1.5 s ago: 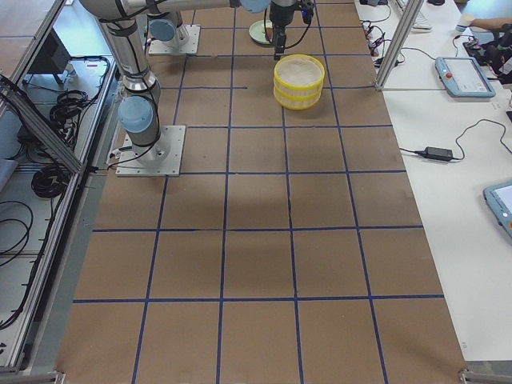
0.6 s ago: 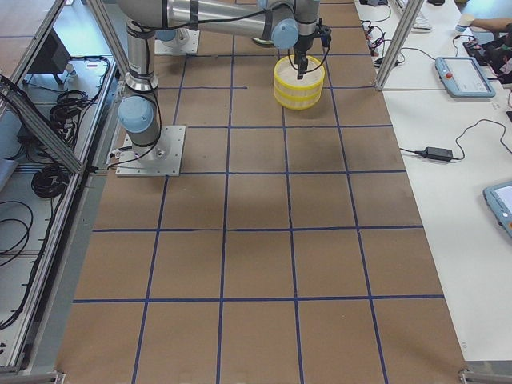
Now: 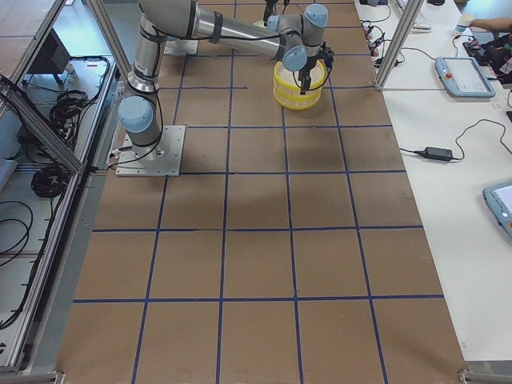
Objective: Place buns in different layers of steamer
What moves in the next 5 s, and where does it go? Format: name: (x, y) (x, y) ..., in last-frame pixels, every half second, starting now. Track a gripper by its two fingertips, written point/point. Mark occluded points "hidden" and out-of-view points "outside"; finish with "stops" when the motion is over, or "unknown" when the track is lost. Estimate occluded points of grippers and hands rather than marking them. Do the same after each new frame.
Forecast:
yellow steamer layer with white liner: (298, 77) (296, 77) (294, 77) (297, 83) (301, 89) (303, 93) (300, 91) (297, 90) (295, 89) (294, 88) (293, 85)
robot's left gripper: (269, 12)/(266, 23) (266, 10)/(263, 21) (265, 11)/(262, 22) (265, 16)/(263, 24) (265, 19)/(264, 24) (266, 22)/(266, 24) (271, 14)/(270, 14) (280, 9)/(280, 10) (292, 37)/(292, 38) (297, 67)/(297, 68) (294, 62)/(294, 70)
robot's right gripper: (300, 80)/(302, 93) (298, 89)/(298, 95) (296, 89)/(296, 91) (303, 87)/(303, 88) (312, 107)/(313, 109) (309, 105)/(309, 107) (304, 103)/(305, 105) (303, 105)/(304, 106) (302, 105)/(303, 107) (299, 105)/(300, 106) (298, 103)/(299, 104)

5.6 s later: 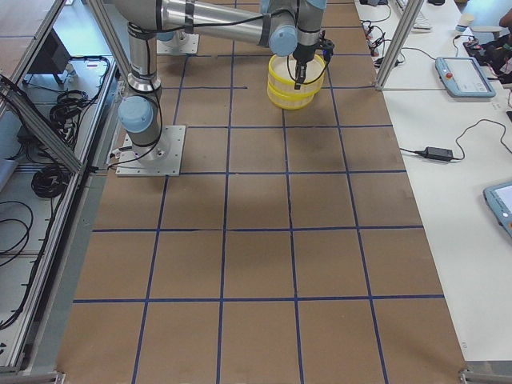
robot's left gripper: (288, 18)/(284, 29) (270, 16)/(266, 25) (267, 21)/(263, 30) (269, 27)/(266, 34) (275, 23)/(275, 24) (284, 10)/(284, 11) (288, 18)/(288, 19) (291, 34)/(291, 35) (291, 54)/(291, 55) (290, 49)/(291, 57) (291, 20)/(290, 30)
robot's right gripper: (297, 87)/(297, 89) (297, 85)/(297, 86) (292, 88)/(292, 90) (291, 87)/(291, 88) (290, 88)/(290, 89) (291, 88)/(290, 90) (291, 87)/(291, 91) (293, 83)/(293, 92) (290, 67)/(291, 82) (281, 57)/(283, 73) (280, 57)/(282, 72)

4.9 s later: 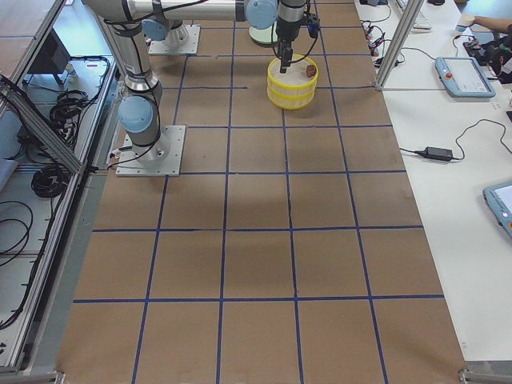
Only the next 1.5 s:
robot's left gripper: (292, 29)/(292, 38) outside/(273, 1) outside outside

